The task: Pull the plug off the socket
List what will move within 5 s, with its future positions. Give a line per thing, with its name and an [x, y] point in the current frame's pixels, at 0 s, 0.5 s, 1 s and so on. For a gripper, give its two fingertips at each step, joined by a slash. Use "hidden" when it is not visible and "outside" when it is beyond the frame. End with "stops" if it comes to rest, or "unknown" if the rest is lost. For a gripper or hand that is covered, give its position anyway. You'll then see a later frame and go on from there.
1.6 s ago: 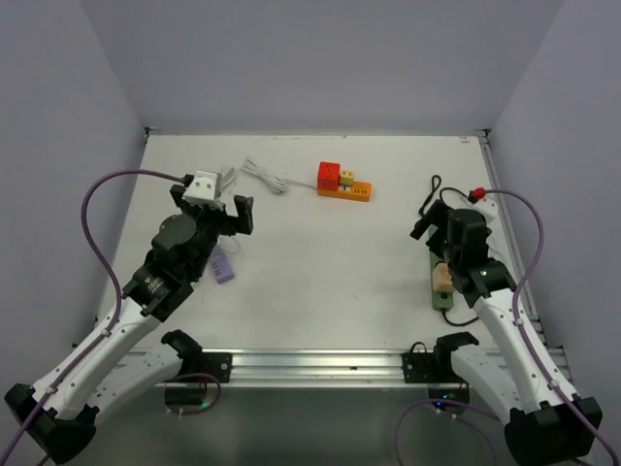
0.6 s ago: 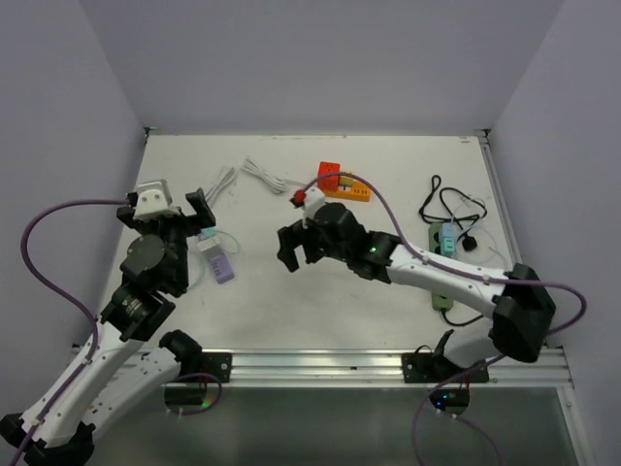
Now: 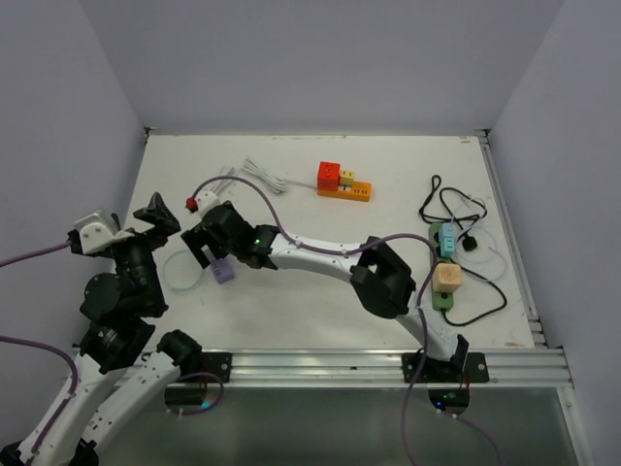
purple power strip: [215, 256] [220, 256] [231, 256] [292, 257] [311, 258] stops
robot's left gripper: [115, 211]/[156, 192] [117, 209]/[158, 190] [118, 208]/[159, 189] [131, 203]/[173, 188] [143, 198]/[186, 187] [146, 197]/[189, 187] [146, 197]/[189, 187] [147, 197]/[189, 187] [148, 197]/[191, 187] [151, 196]/[194, 187] [153, 195]/[196, 187]
robot's right gripper: [197, 252]/[223, 231] [200, 250]/[227, 232] [219, 250]/[236, 239] [280, 244]/[299, 234] [295, 249]/[313, 242] [284, 257]/[300, 249] [265, 271]/[285, 261] [271, 266]/[291, 256] [303, 258]/[326, 247] [291, 245]/[314, 232] [299, 239]/[307, 234]

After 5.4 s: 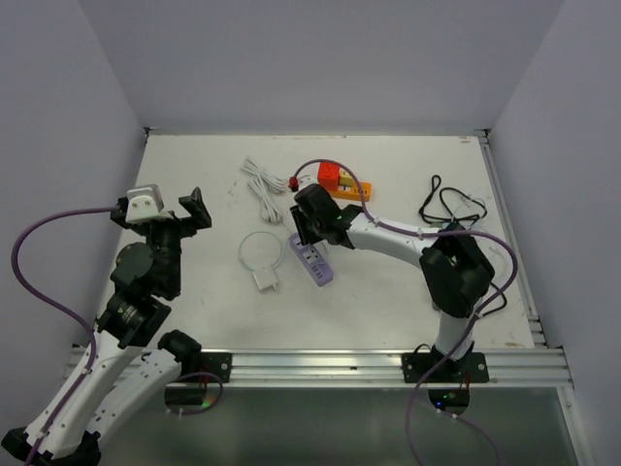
teal charger plug: hidden [324, 216] hidden [367, 245] stops
robot's left gripper: [154, 195]/[197, 187] [155, 195]/[198, 187] [156, 194]/[198, 187] [157, 194]/[200, 187] [159, 194]/[202, 187] [161, 194]/[203, 189] [162, 194]/[205, 189] [168, 193]/[211, 189] stops
robot's right gripper: [302, 235]/[311, 231] [310, 228]/[319, 226] [352, 232]/[361, 231] [359, 239]/[375, 241] [363, 228]/[389, 231] [365, 205]/[390, 204] [346, 183]/[372, 168] [352, 174]/[371, 158] [347, 185]/[360, 169] [342, 181]/[350, 169] [339, 181]/[344, 174]

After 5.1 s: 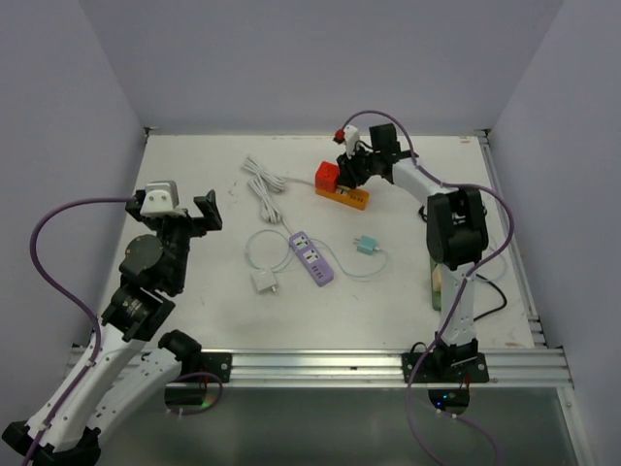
orange power strip: [342, 194] [337, 222] [338, 225] [338, 225] [338, 225] [338, 225] [338, 225] [337, 225] [336, 225] [341, 222] [341, 222]
small yellow plug adapter: [345, 182] [344, 209] [354, 212] [392, 219] [404, 217] [400, 224] stops
red cube adapter: [327, 176] [325, 199] [326, 203] [326, 203] [326, 203] [326, 203] [326, 203] [326, 203] [326, 203] [336, 198] [340, 197]
robot's left gripper: [170, 192]/[213, 190] [170, 193]/[212, 191] [171, 193]/[214, 191] [172, 193]/[215, 191] [174, 193]/[217, 191] [176, 192]/[218, 191] [176, 192]/[218, 191] [177, 192]/[219, 192] [177, 192]/[220, 192] [195, 190]/[236, 193] [271, 211]/[297, 219]
robot's right gripper: [339, 183]/[344, 176] [340, 208]/[347, 205] [351, 205]/[359, 203] [394, 211]/[403, 211] [396, 206]/[413, 206] [376, 195]/[403, 195] [321, 201]/[346, 187] [314, 208]/[338, 192] [320, 207]/[335, 197] [326, 199]/[344, 194] [334, 197]/[351, 197]

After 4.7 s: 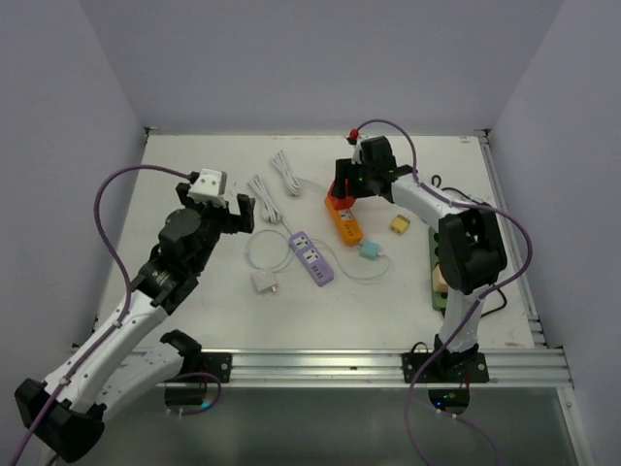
orange power strip: [343, 220] [340, 223] [331, 228] [323, 232] [315, 229] [309, 230] [303, 228] [297, 226] [288, 226] [280, 225] [280, 225]
red cube adapter: [341, 195] [340, 198] [334, 202] [328, 207] [324, 205] [323, 209] [317, 206] [312, 205] [310, 206] [319, 203] [351, 198]
robot's left gripper: [216, 191]/[253, 199] [285, 220]/[310, 227] [303, 220]/[326, 224] [307, 225]/[325, 226] [312, 230]/[322, 230] [309, 232]/[316, 232] [298, 230]/[306, 230] [293, 226]/[302, 226] [287, 226]/[297, 227] [274, 225]/[282, 225] [275, 225]/[283, 226]
robot's right gripper: [333, 194]/[351, 192] [332, 196]/[350, 196] [322, 188]/[340, 189] [325, 201]/[343, 203] [319, 202]/[336, 206] [318, 205]/[334, 210] [312, 207]/[326, 213] [305, 204]/[323, 207] [307, 205]/[320, 211] [311, 200]/[323, 207] [356, 187]/[375, 191]

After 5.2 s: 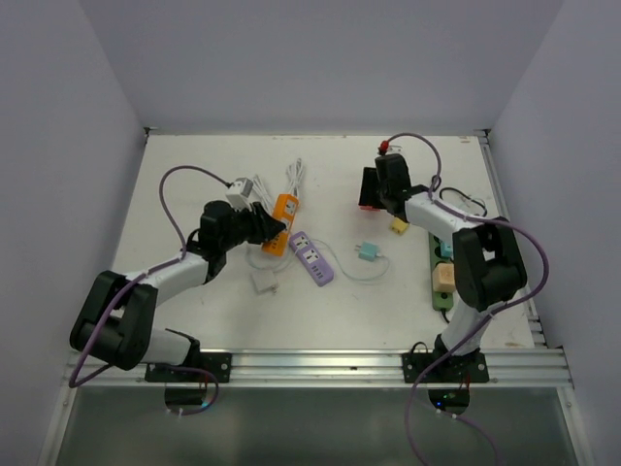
orange power strip: [280, 224] [284, 222] [291, 213] [308, 197] [316, 193] [318, 197] stops
red cube adapter: [372, 197] [376, 207] [378, 216] [378, 220] stops
robot's left gripper: [276, 224]/[284, 225] [279, 224]/[287, 224] [286, 215]/[293, 215] [303, 192]/[309, 191] [317, 197]/[323, 196] [312, 200]/[325, 198] [305, 195]/[327, 195] [315, 200]/[338, 208] [317, 201]/[325, 204] [315, 202]/[321, 201] [308, 199]/[324, 198]
robot's right gripper: [363, 198]/[383, 199] [369, 204]/[388, 203] [365, 206]/[396, 207] [371, 176]/[404, 179] [380, 201]/[414, 204] [382, 213]/[415, 216] [384, 213]/[417, 216] [391, 212]/[425, 216] stops

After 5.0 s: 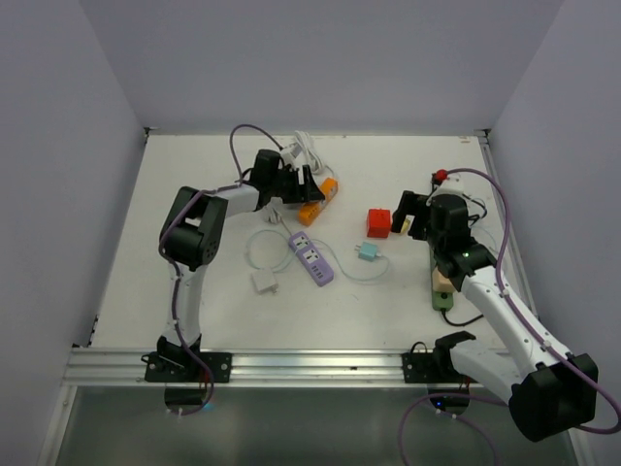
orange power strip: [318, 201] [308, 197] [300, 208] [298, 208] [294, 203] [290, 202] stops
robot's left gripper: [308, 199]/[324, 198] [303, 197]/[317, 198] [300, 206]/[309, 205] [296, 208]/[301, 203] [286, 204]/[298, 198] [274, 199]/[292, 193] [275, 188]/[301, 185] [286, 145]/[316, 155] [268, 181]/[298, 196] [266, 179]/[296, 196] [264, 178]/[295, 197]
robot's right gripper: [395, 214]/[428, 219] [394, 215]/[428, 219] [391, 215]/[423, 218] [390, 215]/[423, 218] [387, 213]/[419, 216] [384, 213]/[415, 215] [384, 213]/[416, 215] [424, 208]/[461, 215] [436, 230]/[463, 237] [436, 243]/[455, 247] [440, 245]/[451, 247]

